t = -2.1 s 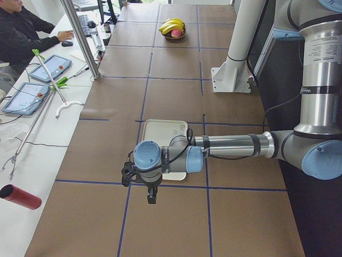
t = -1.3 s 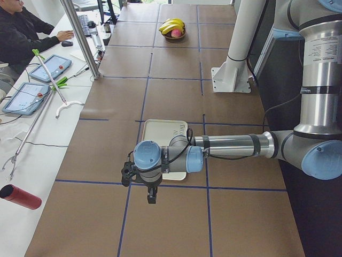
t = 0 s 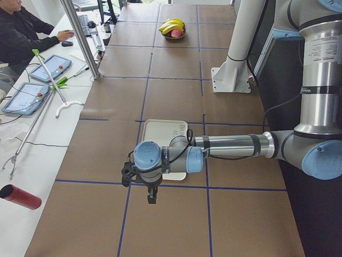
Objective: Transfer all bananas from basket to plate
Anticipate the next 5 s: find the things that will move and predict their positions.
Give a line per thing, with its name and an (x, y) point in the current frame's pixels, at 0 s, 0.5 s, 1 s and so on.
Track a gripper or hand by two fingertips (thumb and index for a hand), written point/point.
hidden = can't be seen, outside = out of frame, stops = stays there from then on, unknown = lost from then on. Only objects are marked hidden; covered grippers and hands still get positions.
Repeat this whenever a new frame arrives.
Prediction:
robot's right gripper: outside outside outside (169, 0)/outside (168, 10)/(167, 5) (171, 20)/(171, 16) (176, 25)/(175, 21) (177, 28)/(176, 24) (176, 29)/(176, 26) (176, 28)/(176, 26) (174, 21)/(174, 19)

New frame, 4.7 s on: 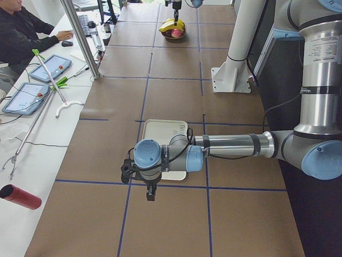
golden yellow banana: (172, 27) (168, 21) (167, 24) (168, 33) (170, 39) (173, 42) (176, 45) (177, 47) (177, 47) (176, 47) (167, 59)
robot's left gripper: (153, 195)/(155, 174) (151, 193)/(153, 172) (142, 170)/(144, 152) (142, 128)/(141, 112) (147, 94)/(146, 79) (158, 64)/(154, 50) (169, 54)/(164, 40) (176, 53)/(171, 40) (175, 48)/(173, 44) (173, 48)/(172, 44) (163, 60)/(161, 55)
robot's right gripper: (176, 26)/(175, 25) (173, 17)/(173, 16) (168, 25)/(169, 25) (172, 34)/(173, 34) (176, 39)/(176, 40) (181, 45)/(181, 45) (183, 46)/(182, 46) (183, 45)/(182, 46) (183, 45)/(182, 46) (184, 42)/(182, 43) (187, 35)/(185, 38)

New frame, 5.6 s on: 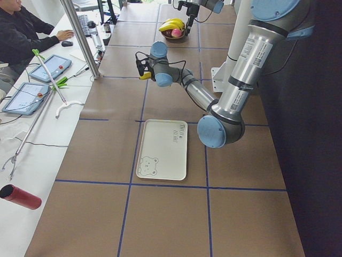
golden yellow banana: (154, 76) (157, 113) (161, 149) (159, 156) (157, 161) (156, 164) stops
robot's left gripper: (151, 91)/(150, 87) (156, 132)/(155, 128) (158, 152)/(157, 148) (156, 162)/(155, 157) (155, 163)/(153, 153) (154, 159)/(151, 145) (155, 134)/(152, 121) (160, 116)/(156, 103) (161, 112)/(157, 99) stops
robot's right gripper: (188, 34)/(186, 36) (183, 36)/(183, 37) (181, 36)/(180, 36) (180, 36)/(180, 36) (179, 34)/(179, 34) (175, 29)/(175, 28) (176, 20)/(175, 17) (177, 17)/(176, 13) (177, 20)/(176, 15) (177, 22)/(177, 18) (177, 24)/(176, 21)

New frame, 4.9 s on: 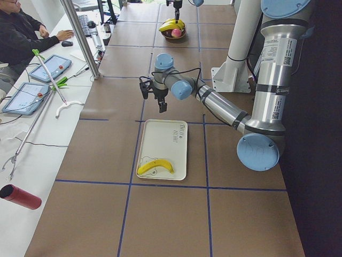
bright yellow banana: (172, 24) (172, 24) (171, 24) (171, 24) (169, 24) (166, 25) (163, 25) (167, 33) (176, 45) stops
human hand on the right: (42, 35)/(46, 37) (22, 15)/(23, 12) (20, 12)/(20, 8) (20, 11)/(20, 7) (23, 14)/(23, 10) (31, 21)/(32, 20) (39, 28)/(41, 29) outside outside outside outside
robot's left gripper: (161, 112)/(157, 100) (161, 112)/(157, 100) (161, 112)/(157, 100) (161, 112)/(157, 100) (161, 112)/(157, 99) (160, 104)/(156, 92) (164, 76)/(160, 63) (161, 64)/(157, 50) (164, 55)/(161, 42) (170, 54)/(167, 40) (174, 52)/(171, 40)
robot's right gripper: (177, 24)/(176, 20) (177, 25)/(176, 21) (177, 25)/(176, 22) (176, 23)/(175, 21) (173, 14)/(173, 12) (171, 11)/(170, 10) (168, 25)/(168, 25) (177, 39)/(176, 40) (183, 45)/(183, 45) stops

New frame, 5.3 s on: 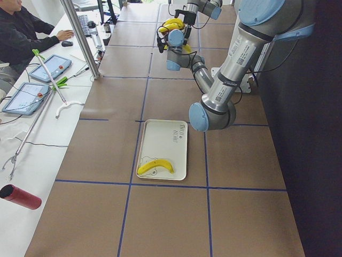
bright yellow banana: (177, 48) (176, 48) (164, 67) (150, 89) (153, 109) (156, 128) (159, 148) (160, 152) stops
robot's left gripper: (174, 49)/(172, 42) (173, 49)/(172, 44) (160, 61)/(159, 56) (148, 89)/(146, 85) (151, 126)/(150, 121) (154, 144)/(153, 139) (156, 151)/(155, 146) (157, 154)/(156, 147) (157, 144)/(155, 130) (161, 111)/(159, 99) (166, 88)/(162, 77)
robot's right gripper: (185, 46)/(184, 46) (186, 43)/(184, 44) (187, 39)/(185, 41) (187, 37)/(185, 39) (184, 37)/(182, 38) (181, 37)/(180, 37) (181, 37)/(180, 37) (181, 37)/(180, 37) (178, 35)/(178, 35) (177, 27)/(176, 25) (176, 14)/(175, 12)

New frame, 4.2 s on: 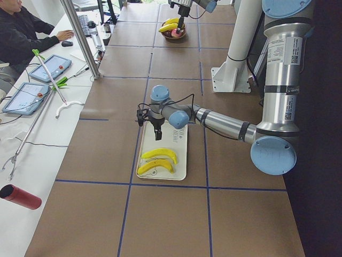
yellow banana: (174, 22) (174, 22) (174, 22) (174, 22) (174, 22) (174, 22) (174, 22) (174, 22) (173, 22) (172, 21) (166, 10)
robot's left gripper: (158, 133)/(156, 120) (163, 100)/(160, 89) (168, 85)/(164, 73) (172, 81)/(168, 70) stops
robot's right gripper: (177, 33)/(177, 32) (177, 23)/(176, 20) (176, 11)/(175, 9) (176, 12)/(176, 10) (178, 16)/(178, 13) (179, 19)/(179, 17) (178, 20)/(178, 18) (177, 21)/(177, 19) (177, 21)/(177, 19) (176, 19)/(175, 19) (172, 8)/(172, 7)

